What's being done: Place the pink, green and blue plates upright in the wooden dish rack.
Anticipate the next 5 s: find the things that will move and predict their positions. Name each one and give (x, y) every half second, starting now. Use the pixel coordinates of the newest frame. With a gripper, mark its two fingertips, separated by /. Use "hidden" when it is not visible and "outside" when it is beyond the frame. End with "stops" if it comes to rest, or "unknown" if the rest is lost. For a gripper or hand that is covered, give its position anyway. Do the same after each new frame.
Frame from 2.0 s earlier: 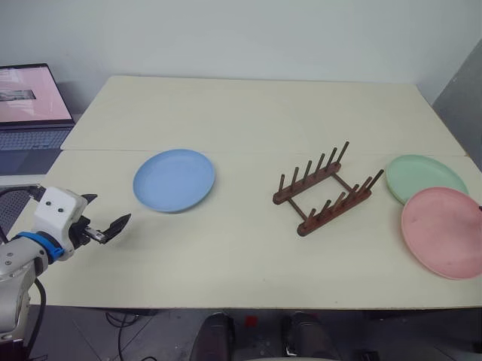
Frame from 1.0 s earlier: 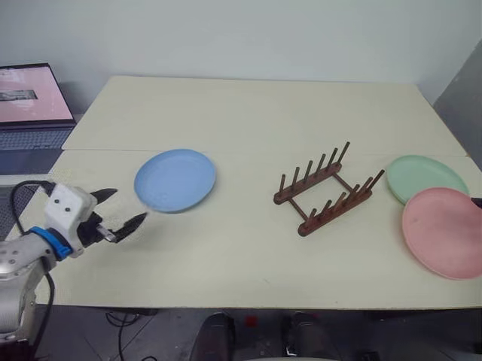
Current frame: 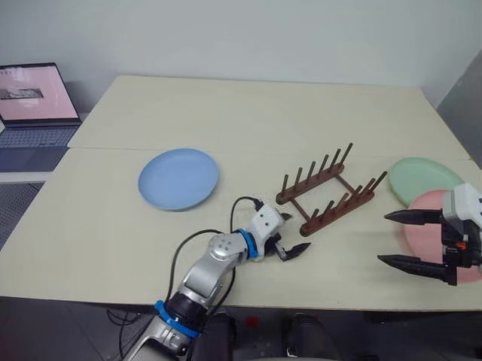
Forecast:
wooden dish rack: (326, 193) (331, 192) (327, 191) (332, 192) (334, 191) (332, 190) (332, 190) (332, 190) (333, 183) (331, 176) (329, 174)
left gripper: (292, 216)/(311, 243) (313, 221)/(325, 238) (300, 218)/(305, 227) (297, 213)/(301, 224) (298, 209)/(301, 223) (300, 208)/(304, 228) (284, 199)/(287, 216) (282, 236)/(284, 239) (293, 213)/(295, 215) (294, 202)/(296, 205) (288, 204)/(288, 220)
right gripper: (383, 217)/(377, 256) (383, 217)/(376, 257) (386, 220)/(377, 259) (387, 222)/(377, 260) (388, 224)/(378, 261) (389, 227)/(379, 264) (391, 225)/(380, 262) (368, 223)/(364, 237) (349, 212)/(347, 217) (345, 205)/(344, 208) (365, 214)/(358, 216)

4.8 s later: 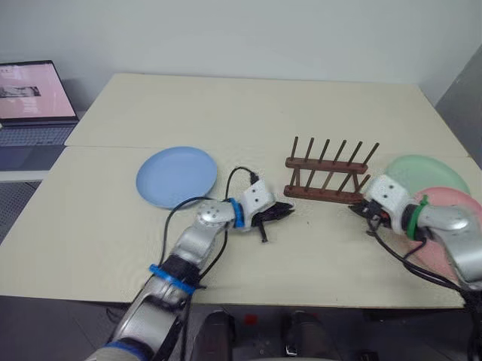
pink plate: (448, 233) (448, 233) (449, 232) (458, 198) (429, 126) (393, 114) (384, 120) (384, 127) (380, 138) (379, 148) (379, 152)
left gripper: (293, 205)/(294, 211) (280, 201)/(278, 233) (274, 196)/(269, 244) (276, 190)/(273, 238) (281, 179)/(279, 227) (288, 171)/(288, 221) (290, 171)/(291, 221) (293, 166)/(296, 218) (300, 160)/(303, 212) (299, 166)/(301, 217) (313, 172)/(315, 224)
right gripper: (350, 205)/(349, 208) (388, 227)/(372, 229) (411, 236)/(393, 239) (421, 209)/(416, 215) (417, 138)/(412, 141) (400, 110)/(396, 111) (398, 107)/(394, 108) (399, 111)/(394, 112) (406, 127)/(395, 133) (430, 148)/(406, 166) (425, 174)/(402, 192)

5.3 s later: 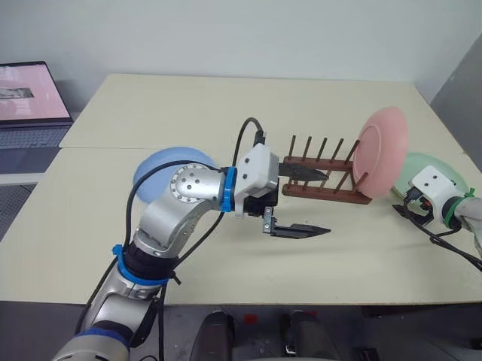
green plate: (427, 185) (427, 184) (407, 163) (377, 132) (349, 105) (349, 126) (344, 149) (341, 148) (344, 149) stops
blue plate: (175, 179) (175, 179) (175, 179) (175, 179) (175, 179) (175, 179) (175, 179) (175, 179) (175, 179) (181, 175) (189, 169)
left gripper: (329, 178)/(331, 230) (335, 179)/(337, 233) (318, 175)/(322, 226) (292, 168)/(298, 215) (268, 162)/(277, 205) (271, 161)/(280, 205) (270, 160)/(279, 204) (208, 138)/(233, 166) (161, 165)/(168, 182) (162, 176)/(159, 190) (165, 175)/(163, 183)
right gripper: (410, 193)/(392, 205) (407, 189)/(398, 198) (392, 166)/(388, 170) (372, 130)/(368, 132) (354, 97)/(350, 98) (355, 115)/(350, 115) (353, 117)/(346, 120) (357, 108)/(333, 146) (312, 127)/(303, 171) (300, 133)/(295, 179) (297, 140)/(293, 187)

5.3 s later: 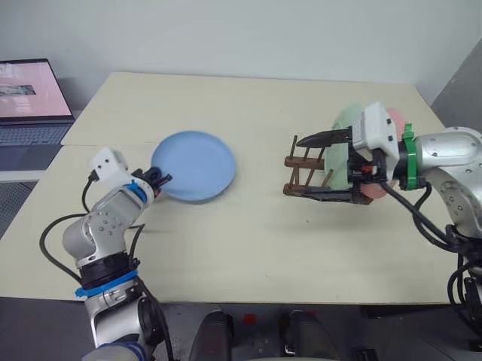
green plate: (346, 149) (346, 149) (346, 149) (345, 149) (345, 149) (341, 148) (346, 149) (356, 150) (360, 151) (358, 150) (352, 149)
blue plate: (194, 165) (219, 134) (242, 111) (261, 101) (285, 91) (309, 98) (307, 116) (307, 139) (307, 144) stops
left gripper: (166, 174)/(165, 179) (188, 145)/(188, 149) (209, 123)/(209, 128) (218, 123)/(222, 134) (226, 134)/(235, 155) (240, 155)/(247, 183) (244, 156)/(250, 186) (243, 154)/(250, 185) (246, 160)/(252, 190) (254, 169)/(258, 200) (256, 170)/(261, 201)
right gripper: (296, 144)/(292, 191) (277, 142)/(274, 171) (263, 141)/(258, 148) (270, 135)/(266, 138) (290, 116)/(285, 118) (311, 108)/(307, 108) (310, 117)/(305, 118) (310, 120)/(305, 121) (364, 104)/(346, 122) (391, 136)/(386, 142) (383, 145)/(380, 148)

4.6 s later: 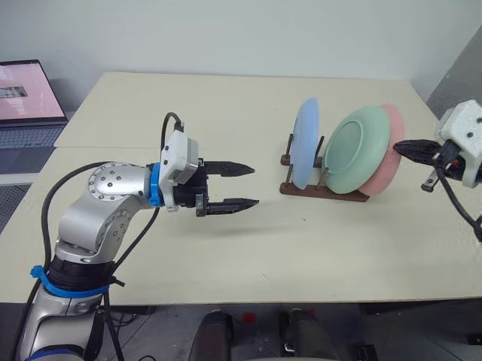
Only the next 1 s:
green plate: (357, 150) (351, 149) (343, 148)
right gripper: (395, 144)/(393, 147) (379, 145)/(377, 148) (361, 141)/(359, 144)

